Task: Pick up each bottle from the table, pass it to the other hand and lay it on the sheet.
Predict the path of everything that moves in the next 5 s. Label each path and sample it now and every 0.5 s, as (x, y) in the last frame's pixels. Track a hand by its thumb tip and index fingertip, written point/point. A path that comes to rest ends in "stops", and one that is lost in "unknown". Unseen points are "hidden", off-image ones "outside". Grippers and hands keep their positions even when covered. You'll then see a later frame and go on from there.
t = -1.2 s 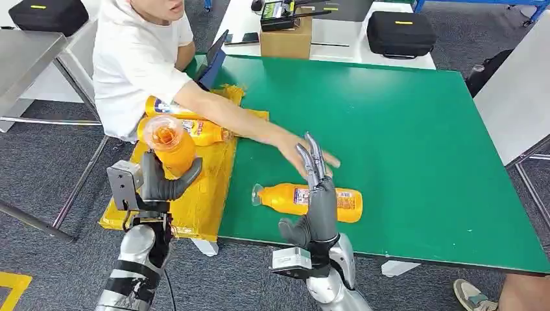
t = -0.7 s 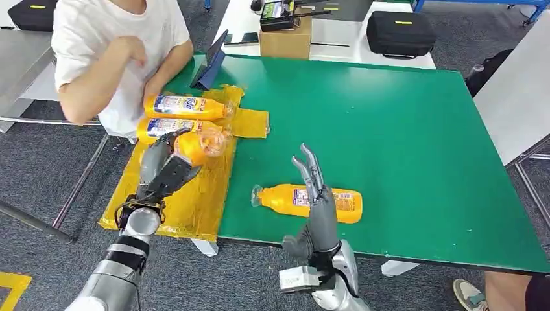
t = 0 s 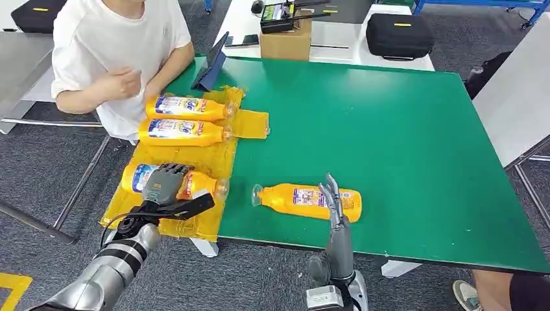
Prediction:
orange detergent bottle: (173, 182) (178, 181) (178, 172) (179, 154) (178, 149) stops
orange detergent bottle: (310, 201) (312, 202) (312, 202) (312, 202) (311, 202) (308, 197) (304, 190) (300, 190) (290, 185) (280, 177) (331, 132)
left robot hand: (198, 193)/(192, 168) (204, 200)/(202, 158) (217, 203)/(206, 153) (178, 181)/(153, 138) (155, 183)/(128, 139) (164, 179)/(137, 134) (170, 167)/(143, 126) (168, 163)/(141, 124) (173, 164)/(141, 128) (180, 167)/(137, 127) (240, 209)/(213, 147)
right robot hand: (315, 259)/(321, 185) (322, 254)/(326, 183) (324, 249)/(333, 184) (317, 239)/(336, 185) (330, 239)/(348, 191) (327, 220)/(343, 174) (310, 204)/(323, 163) (299, 201)/(313, 167) (296, 200)/(303, 169) (293, 199)/(292, 169) (315, 163)/(354, 135)
human hand on the left: (132, 70)/(140, 74) (148, 133)/(134, 153) (146, 151)/(137, 173) (139, 137)/(133, 154) (126, 128)/(122, 143) (175, 77)/(189, 80) (183, 69)/(196, 71) (145, 95)/(143, 112) (140, 103)/(139, 121) (136, 112)/(135, 129) (137, 114)/(136, 131)
human hand on the right: (157, 95)/(147, 107) (163, 97)/(153, 110) (161, 95)/(150, 109) (159, 94)/(148, 107) (157, 93)/(146, 106) (157, 93)/(147, 106) (157, 93)/(146, 106) (154, 95)/(144, 109) (150, 100)/(141, 115) (146, 105)/(139, 119) (144, 104)/(138, 119)

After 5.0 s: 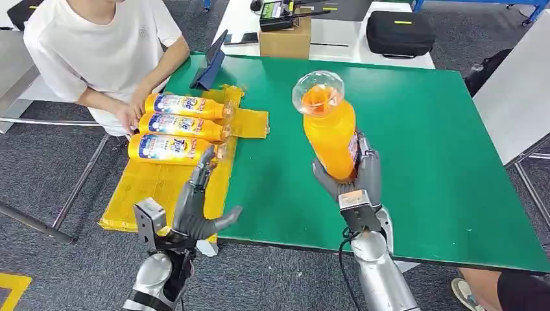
orange detergent bottle: (331, 132) (243, 171) (223, 186) (221, 184) (215, 183) (213, 171) (201, 152) (202, 163) (203, 174) (190, 177) (189, 181)
left robot hand: (240, 209)/(213, 147) (255, 225)/(226, 168) (250, 220)/(235, 145) (247, 211)/(239, 150) (243, 204)/(239, 156) (237, 191)/(228, 150) (220, 165)/(191, 142) (216, 174)/(203, 149) (211, 184)/(215, 157) (197, 187)/(202, 161) (200, 192)/(203, 165)
right robot hand: (315, 163)/(354, 135) (258, 200)/(260, 150) (243, 214)/(242, 162) (241, 216)/(238, 163) (236, 215)/(232, 163) (229, 224)/(240, 160) (220, 237)/(227, 156) (229, 238)/(231, 157) (238, 240)/(235, 157) (247, 236)/(243, 155) (243, 234)/(237, 155)
human hand on the left: (137, 114)/(136, 131) (137, 113)/(136, 131) (137, 113)/(136, 131) (137, 113)/(136, 131) (137, 113)/(136, 131) (136, 113)/(136, 130) (138, 106)/(139, 123) (151, 85)/(155, 98) (163, 63)/(170, 74) (153, 79)/(161, 87) (174, 59)/(182, 67)
human hand on the right: (144, 104)/(138, 119) (145, 103)/(139, 119) (145, 103)/(139, 119) (145, 103)/(139, 117) (144, 103)/(139, 117) (144, 103)/(139, 117) (143, 104)/(137, 118) (147, 103)/(140, 118) (151, 102)/(143, 118) (152, 97)/(143, 112) (155, 99)/(148, 114)

